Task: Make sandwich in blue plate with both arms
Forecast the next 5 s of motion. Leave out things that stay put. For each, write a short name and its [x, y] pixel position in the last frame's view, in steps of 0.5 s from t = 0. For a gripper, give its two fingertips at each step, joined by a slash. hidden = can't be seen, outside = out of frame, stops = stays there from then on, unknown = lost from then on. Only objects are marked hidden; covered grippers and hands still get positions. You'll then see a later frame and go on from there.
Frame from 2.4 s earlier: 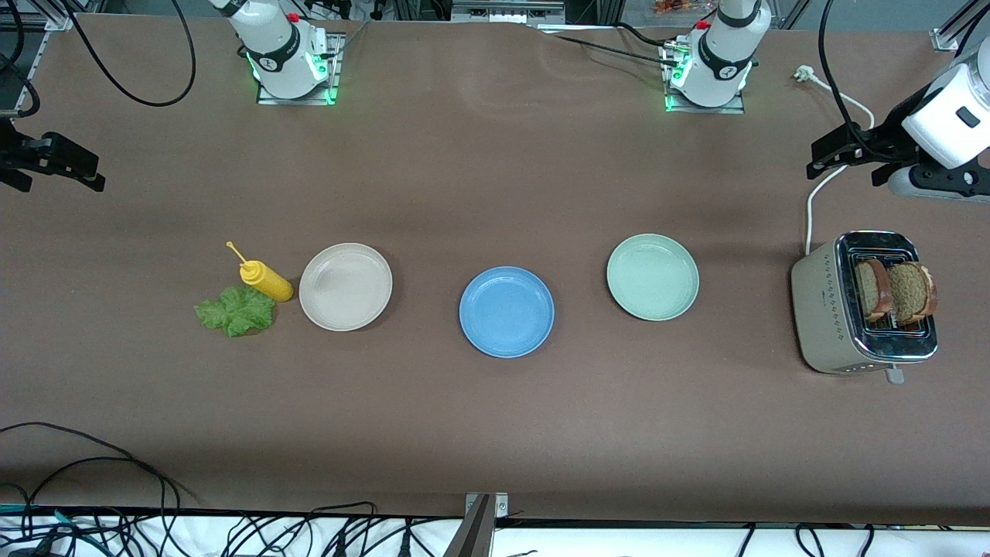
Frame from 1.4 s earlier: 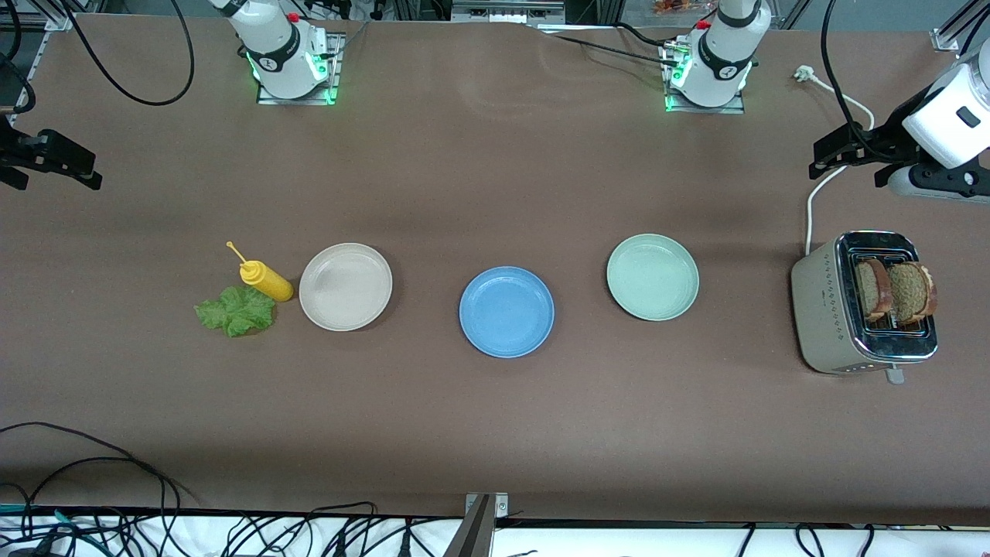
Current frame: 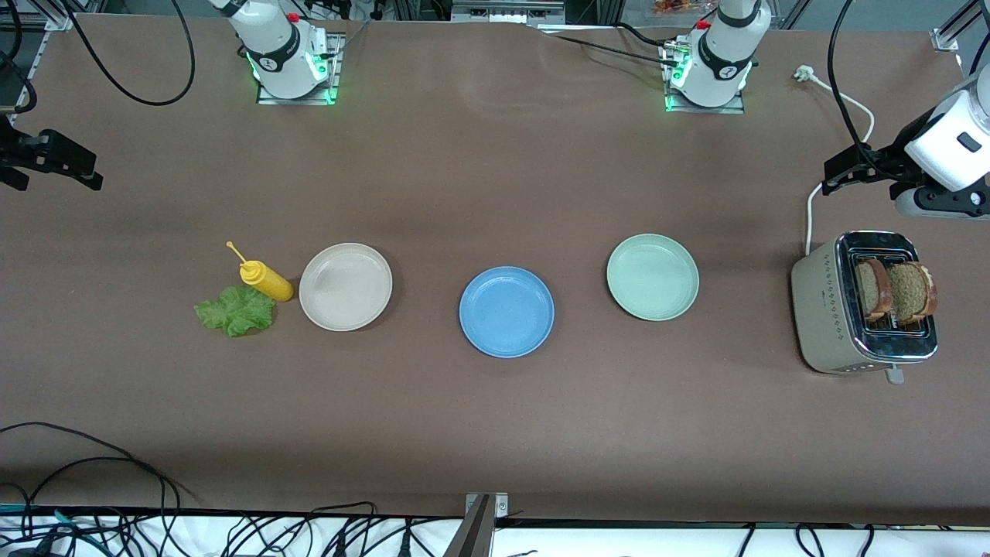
robot's left gripper: [829, 185]/[895, 188] [829, 185]/[895, 188] [833, 191]/[899, 192] [847, 210]/[910, 208] [854, 236]/[916, 232] [871, 255]/[932, 254] [869, 265]/[928, 267] [871, 272]/[928, 275] [864, 278]/[920, 281] [861, 282]/[911, 284] [864, 282]/[904, 284]

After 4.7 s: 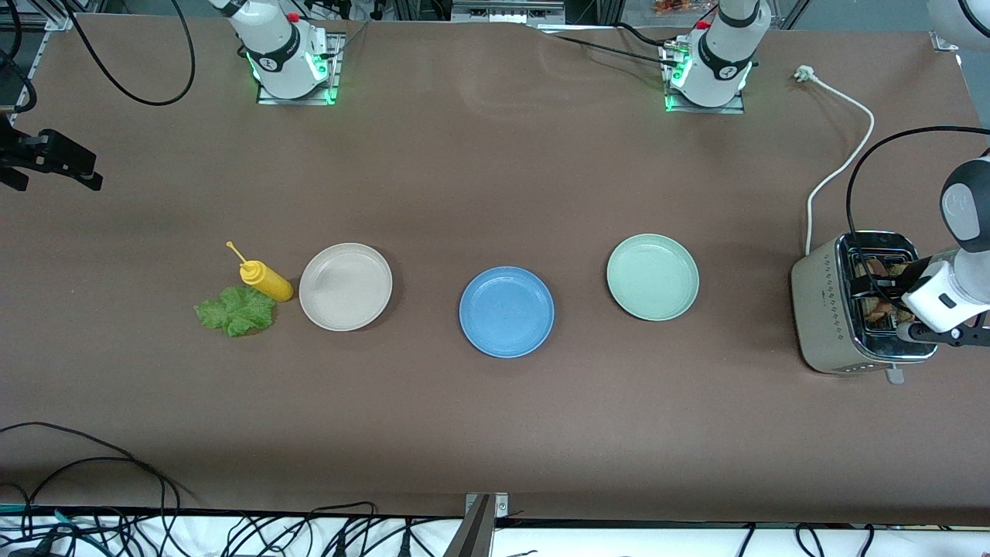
slice of bread: [872, 289] [872, 289] [872, 289] [883, 292] [902, 288] [887, 276] [840, 266] [765, 257] [687, 243] [622, 242] [566, 251]
robot's left gripper: [863, 282]/[906, 284] [871, 283]/[896, 284] [884, 284]/[891, 284] [894, 287]/[901, 287] [931, 280]/[937, 280] [927, 255]/[933, 256] [864, 251]/[870, 251] [786, 240]/[791, 242] [701, 232]/[705, 234] [631, 224]/[635, 226] [576, 250]/[580, 251]

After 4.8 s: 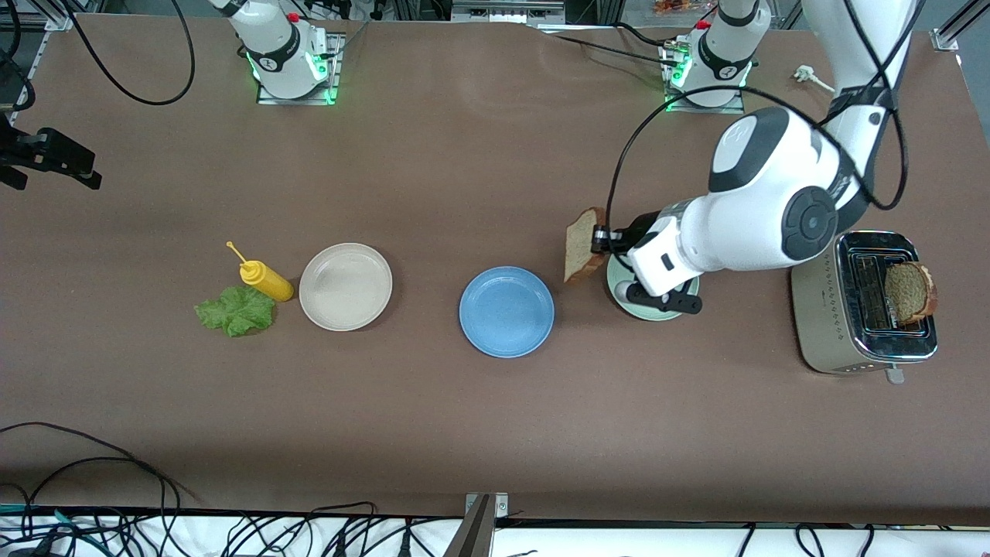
slice of bread: [585, 246] [530, 263] [512, 291] [505, 302] [505, 306] [506, 309] stops
robot's left gripper: [595, 241]/[599, 242] [539, 260]/[543, 260] [524, 286]/[527, 285] [519, 298]/[522, 297] [518, 301]/[521, 300] [514, 302]/[524, 300] [515, 311]/[552, 306] [546, 304]/[589, 303] [615, 276]/[668, 274] [702, 228]/[763, 223] [793, 171]/[863, 172]
robot's right gripper: [26, 181]/[95, 181] [25, 181]/[94, 181] [25, 181]/[94, 181] [25, 181]/[94, 181] [22, 181]/[90, 182] [24, 183]/[92, 184] [36, 189]/[102, 190] [46, 200]/[110, 201] [54, 219]/[115, 220] [88, 261]/[142, 263] [133, 293]/[179, 295]

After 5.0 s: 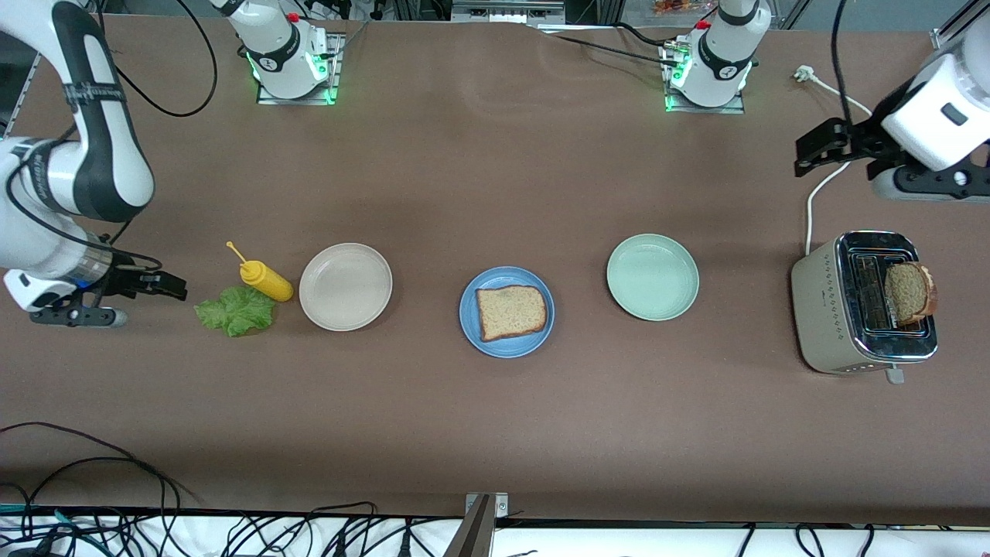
robot's left gripper: [796, 170]/[866, 171] [823, 173]/[893, 176] [836, 182]/[902, 186] [824, 174]/[890, 179] [821, 174]/[887, 179] stops
robot's right gripper: [134, 294]/[181, 296] [177, 291]/[216, 298] [192, 283]/[230, 291] [191, 287]/[224, 302] [198, 290]/[226, 311] [199, 300]/[228, 320] [207, 300]/[236, 320] [221, 307]/[241, 320] [228, 317]/[230, 318] [204, 326]/[206, 327] [143, 307]/[144, 309]

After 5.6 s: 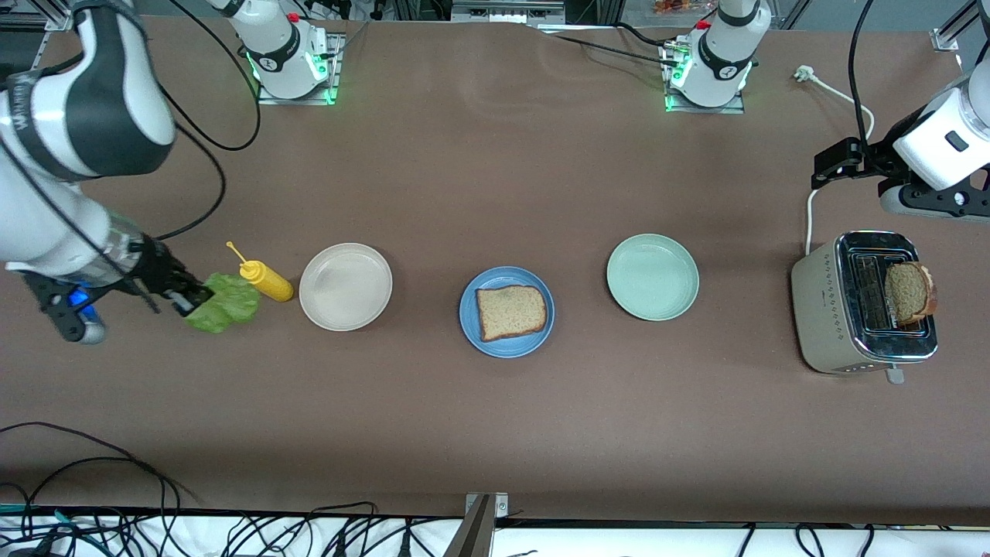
green lettuce leaf: [221, 303] [333, 311] [419, 315] [467, 314] [512, 313] [502, 313] [502, 309] [508, 306] [514, 305] [518, 303] [521, 301]
robot's right gripper: [204, 292]/[206, 294] [327, 295]/[328, 297] [433, 317]/[434, 318] [501, 309]/[502, 311] [512, 308]/[512, 310] [501, 310]/[507, 321] [501, 291]/[521, 321] [508, 286]/[529, 317] [515, 283]/[536, 313] [521, 281]/[543, 311] [505, 286]/[526, 317]

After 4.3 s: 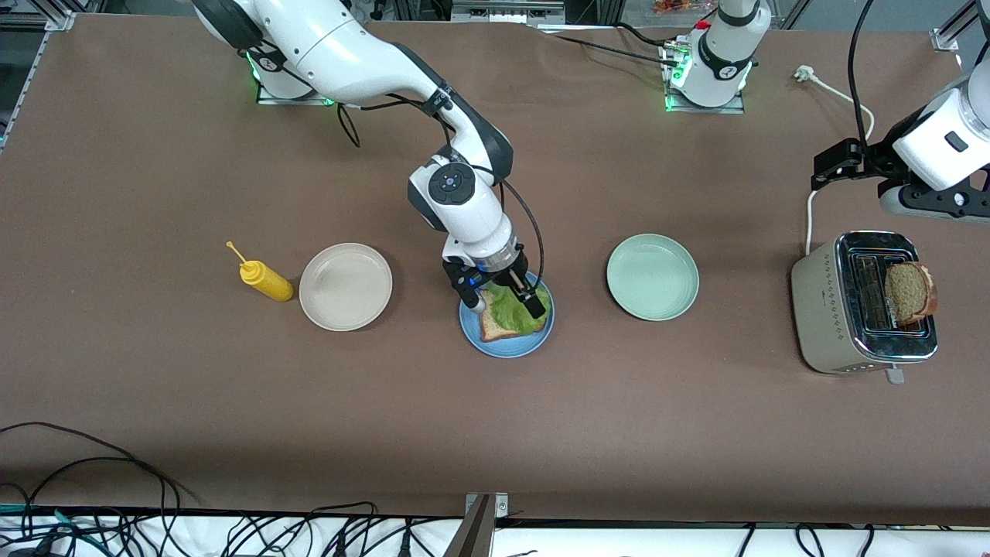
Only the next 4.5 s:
robot's right gripper: [518, 284]/[539, 314] [514, 284]/[535, 314] [486, 285]/[507, 318] [402, 304]/[422, 343] [281, 330]/[297, 374] [213, 320]/[232, 362] [169, 299]/[190, 334] [210, 278]/[226, 311] [209, 270]/[221, 303] [229, 267]/[237, 302]

